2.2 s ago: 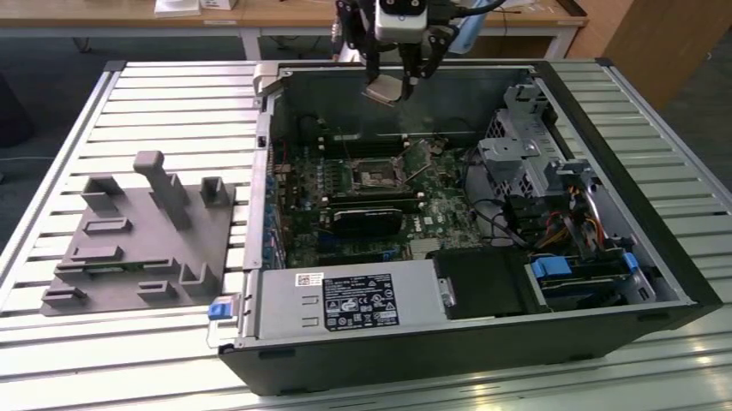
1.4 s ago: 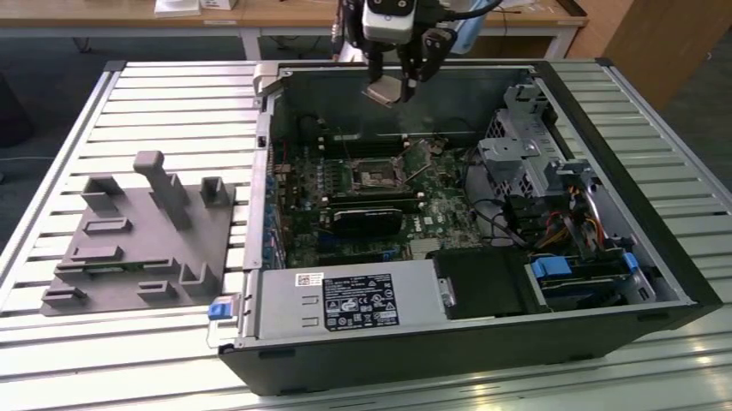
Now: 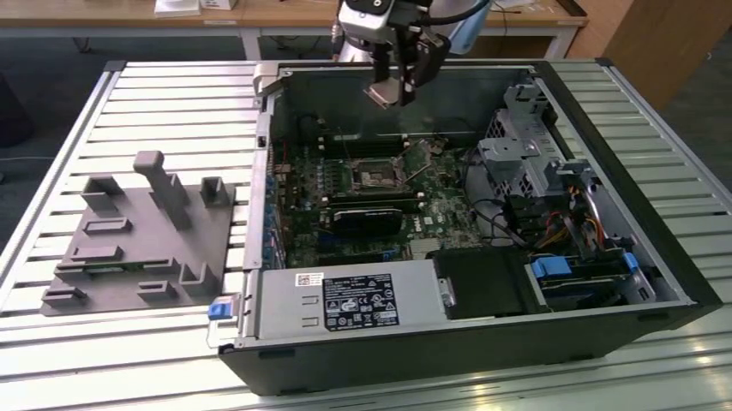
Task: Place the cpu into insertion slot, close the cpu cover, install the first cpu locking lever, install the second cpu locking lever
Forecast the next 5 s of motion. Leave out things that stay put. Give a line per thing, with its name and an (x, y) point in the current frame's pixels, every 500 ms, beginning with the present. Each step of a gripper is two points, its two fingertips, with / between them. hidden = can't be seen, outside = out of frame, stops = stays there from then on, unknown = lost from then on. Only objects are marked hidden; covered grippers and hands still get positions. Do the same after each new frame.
silver cpu chip: (387, 92) (387, 94) (387, 96) (388, 97) (388, 99) (388, 101) (388, 103) (388, 106) (388, 112) (388, 116) (387, 119)
gripper: (403, 113)/(382, 94) (402, 115)/(383, 95) (402, 116)/(385, 96) (401, 118)/(386, 97) (400, 120)/(387, 99) (398, 123)/(386, 101) (397, 126)/(388, 104) (396, 130)/(388, 108) (395, 135)/(387, 113) (395, 140)/(387, 118) (394, 143)/(387, 121)

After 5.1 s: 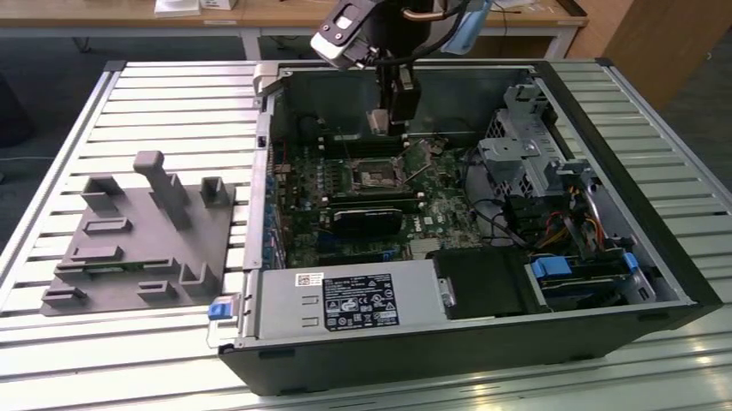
silver cpu chip: (387, 120) (387, 123) (387, 124) (387, 126) (386, 127) (385, 129) (385, 132) (384, 135) (383, 139) (383, 143) (382, 147)
gripper: (394, 143)/(387, 121) (393, 146)/(387, 123) (393, 147)/(386, 125) (393, 148)/(386, 126) (393, 149)/(386, 127) (393, 151)/(386, 129) (391, 154)/(385, 132) (391, 157)/(384, 135) (389, 161)/(384, 139) (389, 164)/(383, 143) (388, 168)/(383, 147)

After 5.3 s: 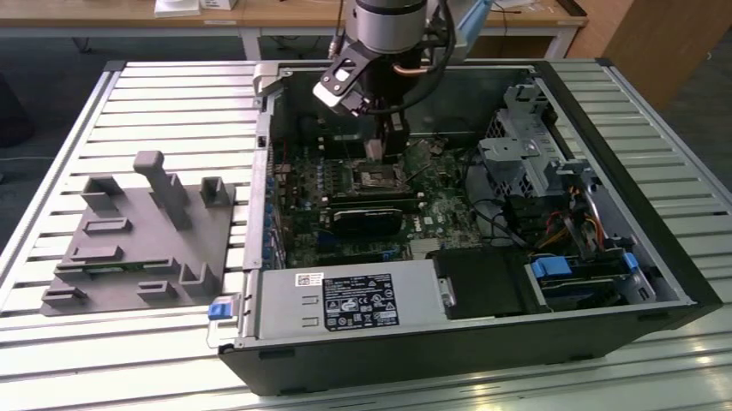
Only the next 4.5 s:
silver cpu chip: (382, 150) (381, 152) (381, 153) (381, 155) (380, 157) (380, 159) (380, 161) stops
gripper: (388, 170)/(382, 149) (387, 173)/(382, 152) (387, 174)/(382, 153) (386, 176)/(381, 155) (386, 178)/(381, 157) (386, 179)/(380, 158) (385, 180)/(380, 159) (385, 182)/(380, 161) stops

